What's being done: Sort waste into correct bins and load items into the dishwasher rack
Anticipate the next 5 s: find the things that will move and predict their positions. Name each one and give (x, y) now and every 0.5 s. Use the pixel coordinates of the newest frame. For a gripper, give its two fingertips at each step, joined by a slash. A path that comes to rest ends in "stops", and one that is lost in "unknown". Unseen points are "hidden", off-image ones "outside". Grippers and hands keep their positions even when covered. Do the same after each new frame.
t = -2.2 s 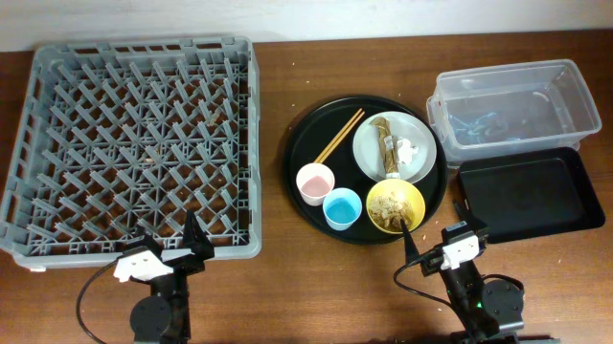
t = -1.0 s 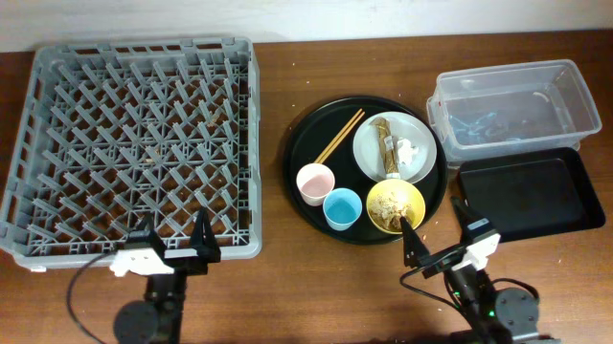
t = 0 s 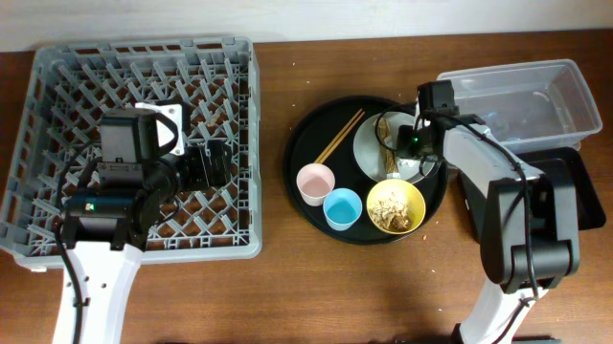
gold wrapper: (386, 147) (386, 147) (386, 147) (423, 140) (497, 137) (521, 136) stops
blue cup: (342, 208) (342, 208) (342, 208) (342, 208) (342, 208) (343, 195) (318, 176) (278, 174) (204, 185) (138, 197) (133, 200)
robot's left gripper: (179, 156)/(229, 150) (179, 156)/(229, 150) (180, 156)/(229, 150) (180, 162)/(230, 156) (191, 158)/(240, 161) (193, 163)/(242, 165) (219, 147)/(244, 153) (270, 173)/(274, 189) (230, 170)/(251, 169) (98, 211)/(125, 185) (110, 217)/(144, 184)
robot's right gripper: (403, 145)/(415, 146) (476, 82)/(482, 84) (377, 143)/(404, 142) (473, 80)/(474, 80) (416, 129)/(433, 133) (355, 206)/(360, 205) (333, 151)/(333, 151) (290, 156)/(290, 156) (322, 130)/(331, 118) (354, 154)/(380, 152) (356, 161)/(383, 158)

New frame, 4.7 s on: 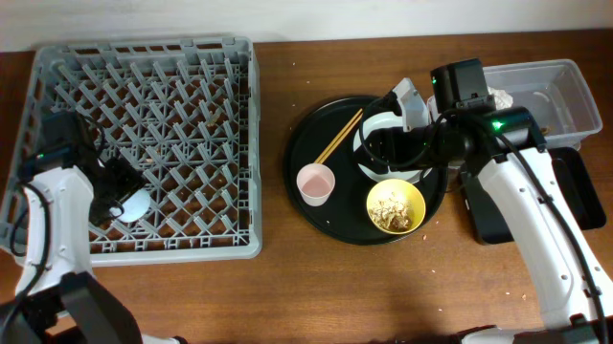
pink cup: (315, 183) (315, 183) (319, 183) (301, 166) (237, 159) (193, 173) (193, 193) stops
yellow bowl: (396, 206) (396, 206) (396, 206) (396, 206) (396, 206) (396, 206) (396, 206) (396, 206) (420, 191) (480, 175) (513, 173)
food scraps: (391, 213) (391, 213) (391, 213) (391, 213) (391, 213) (391, 213) (391, 213) (391, 213) (417, 198) (483, 196) (509, 206)
robot's left gripper: (110, 209)/(136, 184) (116, 173)/(153, 146) (201, 146)/(228, 140) (280, 151)/(287, 157) (294, 161)/(301, 167) (163, 190)/(194, 179) (175, 208)/(218, 188) (164, 137)/(218, 133) (165, 144)/(219, 143) stops
robot's right gripper: (355, 156)/(381, 154) (344, 183)/(368, 178) (333, 186)/(334, 186) (309, 155)/(309, 155) (310, 149)/(313, 128) (355, 172)/(384, 171) (356, 171)/(386, 171) (363, 200)/(387, 199) (367, 207)/(367, 207) (480, 152)/(480, 152) (515, 159)/(515, 159)

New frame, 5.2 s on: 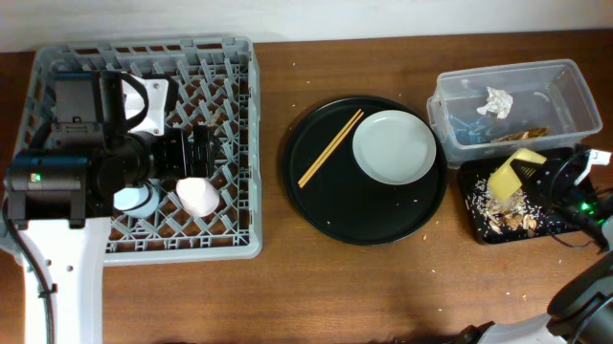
yellow bowl: (515, 174) (496, 183) (416, 189) (368, 207) stops
wooden chopstick: (329, 146) (329, 146) (329, 146) (329, 146) (329, 146) (329, 146) (329, 145) (328, 144) (307, 146) (242, 112) (238, 134)
wooden chopstick: (332, 149) (332, 149) (332, 149) (332, 149) (332, 149) (332, 149) (332, 149) (330, 148) (334, 162) stops
robot's left gripper: (165, 144)/(219, 143) (165, 144)/(219, 143) (165, 144)/(219, 143) (165, 144)/(219, 143) (280, 140)/(307, 148) (316, 143)/(332, 153) (313, 146)/(326, 154) (317, 137)/(329, 145) (318, 147)/(318, 147) (244, 118)/(248, 117) (274, 122)/(287, 123)
robot's right gripper: (511, 162)/(511, 162) (490, 168)/(490, 168) (343, 215)/(344, 215) (334, 166)/(361, 159) (411, 158)/(447, 164) stops

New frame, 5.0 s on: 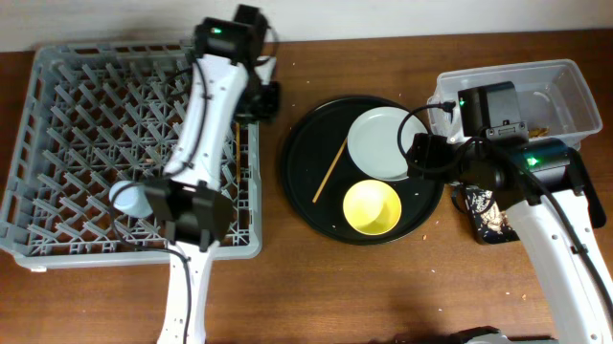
yellow bowl: (372, 206) (372, 206) (375, 205) (375, 208) (375, 211) (367, 205) hidden hidden (120, 124) (137, 137) (154, 154)
wooden chopstick: (334, 162) (334, 162) (243, 131) (236, 133) (236, 136) stops
robot's left gripper: (266, 121)/(278, 121) (325, 175)/(333, 179) (243, 119)/(243, 119) (229, 137)/(245, 135) (348, 184)/(362, 191) (354, 208)/(354, 208) (186, 125)/(186, 125) (74, 126)/(74, 126) (108, 134)/(108, 134) (132, 157)/(149, 156) (264, 108)/(290, 107)
robot's right gripper: (409, 156)/(449, 163) (408, 156)/(449, 163) (408, 156)/(449, 163) (408, 156)/(449, 163) (448, 150)/(496, 174) (446, 156)/(493, 181) stops

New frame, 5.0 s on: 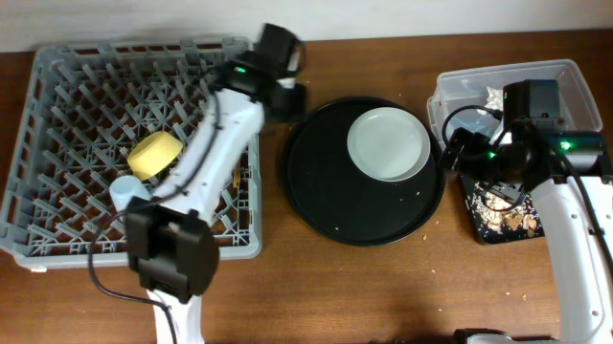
pale grey plate: (388, 144) (383, 150) (329, 158) (199, 102) (198, 118) (204, 118) stops
robot's left gripper: (276, 107)/(302, 107) (336, 147)/(353, 151) (289, 130)/(289, 130) (155, 92)/(155, 92) (169, 108)/(177, 108) (154, 134)/(214, 125) (158, 149)/(219, 143) (159, 149)/(220, 143) (159, 150)/(220, 143) (159, 150)/(220, 143) (135, 121)/(199, 114)
robot's right gripper: (443, 158)/(489, 182) (443, 158)/(489, 182) (443, 159)/(489, 184) (443, 159)/(489, 184) (443, 159)/(489, 184) (423, 162)/(473, 164) (427, 175)/(478, 170) (425, 200)/(481, 179) (412, 213)/(463, 195) (409, 218)/(458, 200) (409, 218)/(458, 200)

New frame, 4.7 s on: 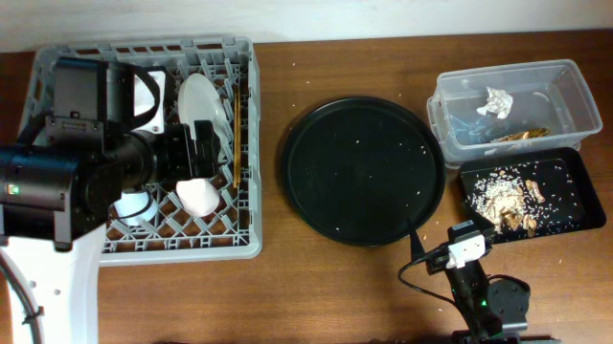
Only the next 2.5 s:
robot's left gripper: (158, 149)/(219, 143) (140, 164)/(200, 158) (153, 215)/(204, 210) (156, 222)/(205, 215) stops

